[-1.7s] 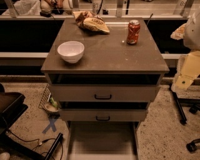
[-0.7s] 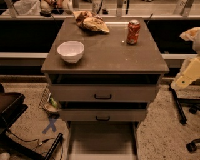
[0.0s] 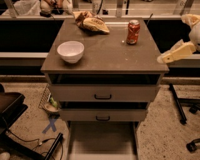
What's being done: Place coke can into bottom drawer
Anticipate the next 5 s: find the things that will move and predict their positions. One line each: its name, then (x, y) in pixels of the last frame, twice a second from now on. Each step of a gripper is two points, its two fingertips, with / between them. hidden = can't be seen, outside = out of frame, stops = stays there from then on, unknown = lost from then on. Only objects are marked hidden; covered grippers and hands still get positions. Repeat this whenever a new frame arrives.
robot gripper: (158, 60)/(182, 18) (155, 57)/(180, 16) (151, 53)/(179, 15) (140, 41)/(168, 14) (135, 34)/(162, 16) (131, 32)/(156, 19) (126, 30)/(150, 20) (123, 29)/(142, 21) (125, 27)/(137, 22) (125, 26)/(133, 22) (127, 24)/(135, 20)

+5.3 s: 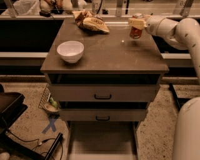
red coke can: (137, 26) (148, 27) (159, 28) (166, 43) (173, 58) (172, 76) (158, 100) (142, 119) (134, 127) (131, 129) (123, 132)
robot gripper: (128, 21)/(137, 17) (139, 22)/(149, 16) (150, 22)/(161, 15) (157, 39)/(168, 30) (164, 55)/(174, 45) (164, 75)/(174, 64) (150, 101)/(158, 88) (134, 125)/(139, 109) (127, 134)/(130, 118) (124, 137)/(127, 121) (115, 140)/(118, 125)

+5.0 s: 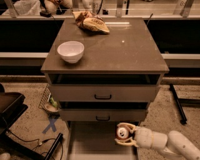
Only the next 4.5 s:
red coke can: (123, 132) (108, 139) (99, 142) (94, 144) (93, 145) (96, 147) (97, 147) stops
robot gripper: (115, 140)/(118, 125) (102, 146)/(104, 132) (94, 149)/(95, 136) (88, 150)/(89, 138) (88, 152)/(89, 140) (91, 153)/(92, 142) (92, 152)/(93, 142) (92, 152)/(93, 142) (95, 156)/(96, 138) (97, 159)/(98, 134)

